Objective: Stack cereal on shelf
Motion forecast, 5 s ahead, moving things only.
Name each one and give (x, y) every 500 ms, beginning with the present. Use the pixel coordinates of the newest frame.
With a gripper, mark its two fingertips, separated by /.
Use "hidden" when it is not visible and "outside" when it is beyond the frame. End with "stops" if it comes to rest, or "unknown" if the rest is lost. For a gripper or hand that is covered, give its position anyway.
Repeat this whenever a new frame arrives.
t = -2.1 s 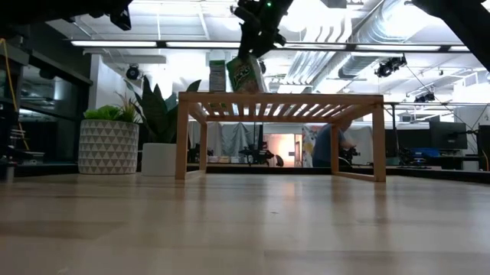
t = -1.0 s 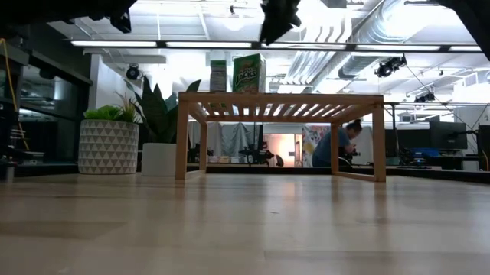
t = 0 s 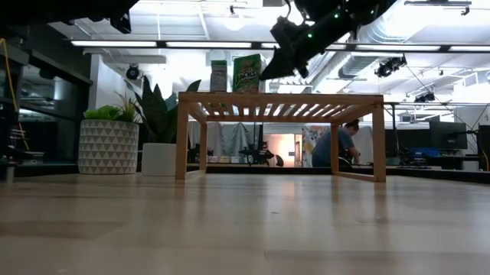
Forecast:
robot's right gripper: (259, 78)/(259, 78) (257, 81)/(257, 81) (264, 83)/(264, 83) (259, 88)/(259, 88) (272, 88)/(272, 88) (261, 86)/(261, 86) (261, 84)/(261, 84) (258, 86)/(258, 86) (256, 91)/(256, 91) (251, 85)/(251, 85) (261, 93)/(261, 93)

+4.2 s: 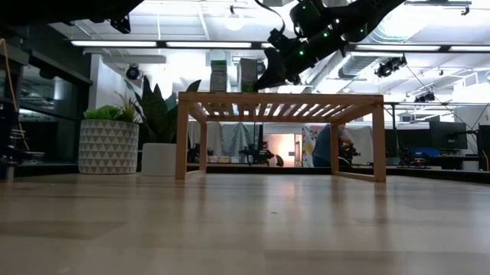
robot's right gripper: (254, 87)/(254, 87) (255, 90)/(255, 90) (259, 89)/(259, 89) (255, 82)/(255, 82) (249, 88)/(249, 88) (259, 93)/(259, 93) (255, 87)/(255, 87) (251, 90)/(251, 90) (253, 99)/(253, 99) (254, 99)/(254, 99) (254, 93)/(254, 93)

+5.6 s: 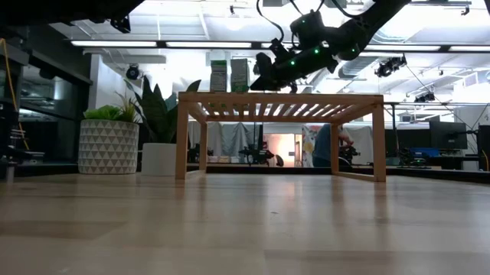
robot's left gripper: outside outside (153, 0)/(153, 0) (156, 0)/(156, 0) (157, 0)/(157, 0) (157, 1)/(157, 1) (158, 1)/(158, 0) outside (138, 9)/outside outside outside
robot's right gripper: (251, 87)/(251, 87) (253, 88)/(253, 88) (297, 52)/(297, 52) (338, 33)/(338, 33) outside outside stops

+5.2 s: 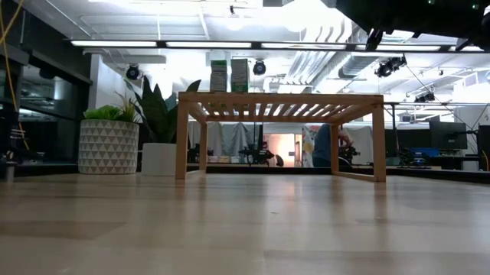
blue Frosted Flakes cereal box: hidden hidden hidden hidden hidden hidden hidden hidden (234, 10) (215, 37) (213, 52)
robot's left gripper: outside outside outside outside outside outside outside (144, 6)/outside outside (210, 32)/(221, 26) (206, 44)/(217, 42)

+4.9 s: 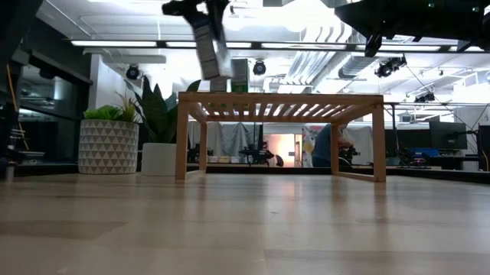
blue Frosted Flakes cereal box: (213, 51) (213, 56) (211, 62) stops
robot's left gripper: (206, 43)/(217, 40) (207, 50)/(218, 49) (206, 53)/(217, 52) (198, 64)/(208, 64) (198, 65)/(210, 64) (200, 65)/(216, 64) (212, 58)/(228, 54) (218, 36)/(234, 31) (208, 7)/(215, 6) outside (183, 35)/(183, 35)

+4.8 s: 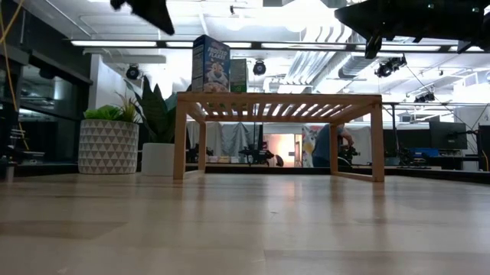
robot's left gripper: (173, 33)/(173, 33) (185, 16)/(185, 16) (180, 34)/(180, 34) (175, 59)/(175, 59) (175, 65)/(175, 65) (185, 76)/(185, 76) (190, 78)/(190, 78) (191, 74)/(191, 74) (195, 71)/(195, 71) (202, 78)/(202, 78) (200, 75)/(200, 75)
robot's right gripper: (335, 13)/(335, 13) (334, 12)/(334, 12) (271, 29)/(271, 29) (232, 58)/(232, 58) (226, 73)/(226, 73) stops

